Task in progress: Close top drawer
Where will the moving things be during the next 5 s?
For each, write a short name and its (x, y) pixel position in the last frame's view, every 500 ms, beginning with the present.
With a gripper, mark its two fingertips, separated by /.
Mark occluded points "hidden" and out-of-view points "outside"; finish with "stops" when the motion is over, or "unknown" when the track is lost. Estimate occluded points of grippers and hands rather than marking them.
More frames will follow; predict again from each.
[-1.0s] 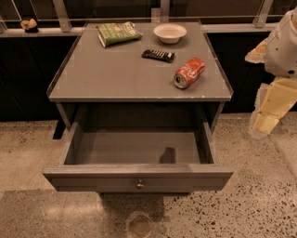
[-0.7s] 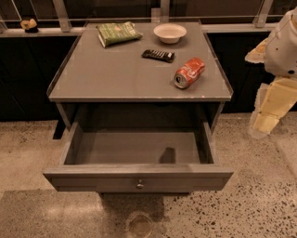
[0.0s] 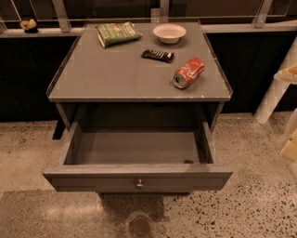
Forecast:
robot gripper: (275, 77)/(282, 159) (285, 106)/(290, 190) (271, 135)/(280, 212) (256, 147)/(268, 218) (242, 156)/(262, 224) (236, 164)/(260, 229) (241, 173)/(262, 235) (244, 180)/(265, 236) (243, 185)/(269, 236) (231, 202)/(255, 236) (222, 207)/(238, 236)

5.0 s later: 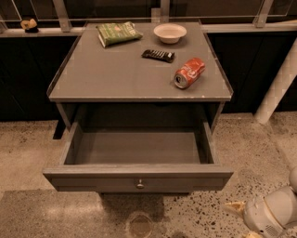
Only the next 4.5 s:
gray drawer with metal knob: (139, 152) (139, 152) (139, 152) (139, 152) (139, 152) (139, 146) (140, 139) (140, 133) (141, 128) (141, 125)
robot gripper: (222, 207)/(238, 236) (223, 198)/(229, 236) (221, 194)/(223, 236) (214, 191)/(215, 236) (197, 184)/(198, 236) (192, 174)/(185, 225) (186, 159)/(170, 206) (182, 145)/(165, 189) (180, 135)/(163, 175) (181, 131)/(165, 170)

